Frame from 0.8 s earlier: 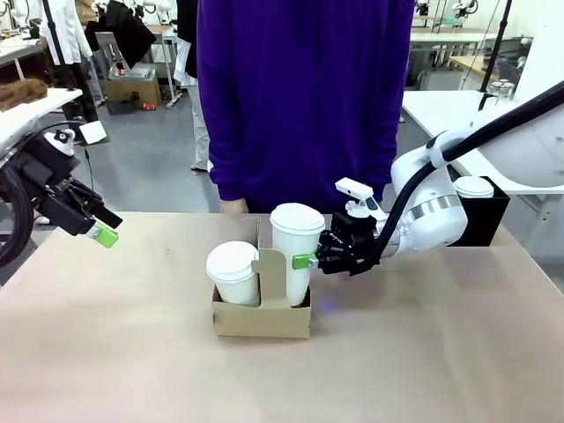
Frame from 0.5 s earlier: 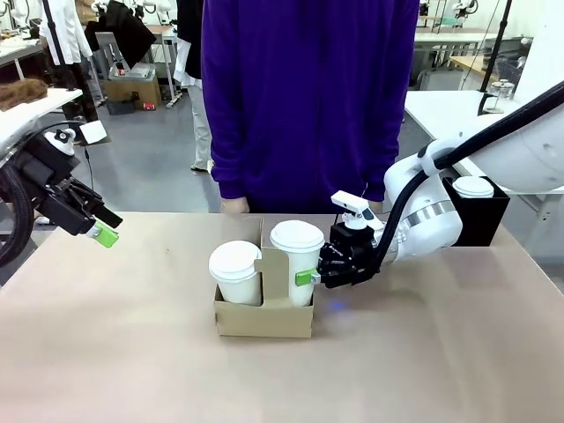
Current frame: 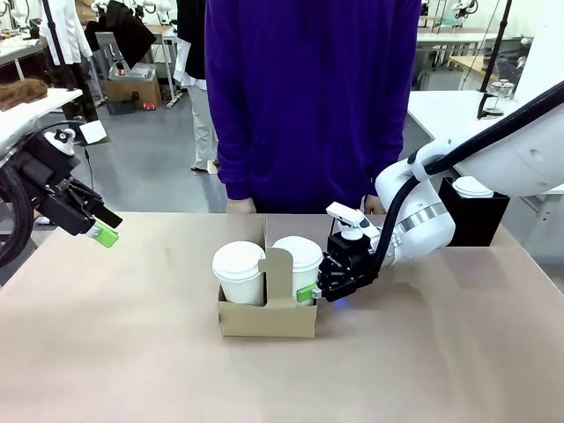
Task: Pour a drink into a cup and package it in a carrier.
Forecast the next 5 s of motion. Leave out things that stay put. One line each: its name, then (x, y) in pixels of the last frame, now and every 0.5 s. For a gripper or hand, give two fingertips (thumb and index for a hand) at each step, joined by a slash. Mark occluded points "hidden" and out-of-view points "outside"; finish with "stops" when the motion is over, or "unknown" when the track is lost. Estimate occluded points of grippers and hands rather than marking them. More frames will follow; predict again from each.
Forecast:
white lidded paper cup: (296, 279) (297, 282) (297, 282) (297, 282) (297, 282) (297, 282) (297, 282) (299, 280) (329, 226) (393, 144) (449, 120)
white lidded paper cup: (241, 283) (241, 283) (241, 283) (241, 283) (241, 283) (241, 283) (241, 283) (244, 280) (283, 227) (377, 152) (458, 128)
brown cardboard cup carrier: (267, 290) (267, 290) (267, 290) (267, 290) (267, 290) (267, 290) (267, 290) (269, 288) (303, 237) (383, 157) (450, 132)
hand on the left: (254, 221)/(245, 230) (253, 215)/(246, 225) (251, 213)/(244, 223) (250, 212)/(243, 222) (251, 214)/(244, 224) (255, 211)/(245, 222) (263, 206)/(246, 220) (271, 220)/(256, 231) (312, 186)/(303, 192) (398, 115)/(391, 121) (469, 94)/(467, 100)
hand on the right: (366, 214)/(372, 223) (365, 216)/(371, 225) (364, 215)/(370, 225) (363, 216)/(369, 226) (364, 216)/(370, 226) (363, 214)/(369, 222) (364, 211)/(369, 216) (352, 197)/(355, 200) outside outside outside
robot's right gripper: (276, 273)/(300, 296) (286, 267)/(311, 293) (327, 231)/(347, 258) (427, 204)/(427, 222) (487, 201)/(477, 209) stops

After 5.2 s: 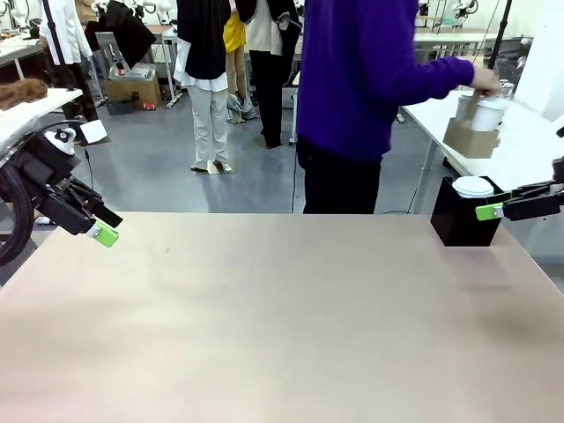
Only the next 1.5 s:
white lidded paper cup: (470, 115) (504, 107) (524, 104) (523, 106)
white lidded paper cup: (486, 123) (510, 114) (503, 109) (505, 110)
brown cardboard cup carrier: (473, 127) (506, 117) (515, 112) (514, 113)
hand on the left: (493, 90)/(494, 95) (526, 83)/(532, 84) (534, 78)/(541, 78) (530, 80)/(539, 77)

